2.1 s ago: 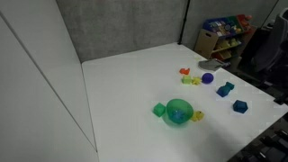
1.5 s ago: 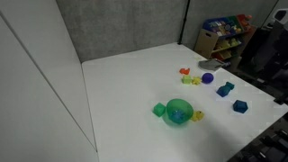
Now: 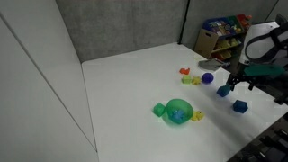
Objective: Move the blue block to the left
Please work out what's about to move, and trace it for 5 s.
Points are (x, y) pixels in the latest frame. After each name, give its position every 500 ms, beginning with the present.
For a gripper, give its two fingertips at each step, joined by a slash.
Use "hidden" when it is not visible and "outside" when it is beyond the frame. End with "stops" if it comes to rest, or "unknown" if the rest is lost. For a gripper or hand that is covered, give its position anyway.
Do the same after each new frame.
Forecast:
gripper: (250, 90)/(233, 91) (249, 98)/(232, 96) (250, 99)/(233, 97) (249, 100)/(233, 97) (241, 99)/(226, 97) (241, 101)/(225, 99) (241, 103)/(226, 102) (240, 103)/(225, 103) (237, 103)/(222, 103) (232, 103)/(217, 103) (229, 103)/(214, 103)

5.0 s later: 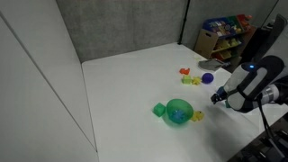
gripper: (229, 103)/(214, 103) (235, 98)/(221, 98) (239, 100)/(224, 99) (237, 102)/(222, 101) (237, 102)/(222, 102) (236, 103)/(221, 103) (232, 104)/(218, 105) (226, 111)/(212, 112) (219, 106)/(206, 106) (231, 101)/(217, 102) (240, 99)/(227, 101)

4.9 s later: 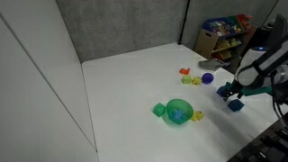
dark blue block: (236, 105) (236, 105) (234, 105) (224, 105) (211, 102) (199, 100) (191, 100) stops
gripper: (239, 99)/(225, 101) (242, 101)/(230, 104) (237, 104)/(230, 106) (227, 103)/(221, 105) (214, 99)/(207, 102) (202, 97)/(195, 99) (196, 96)/(187, 99) (198, 88)/(186, 91) (211, 80)/(199, 83) (236, 73)/(222, 77) (262, 59)/(245, 62)

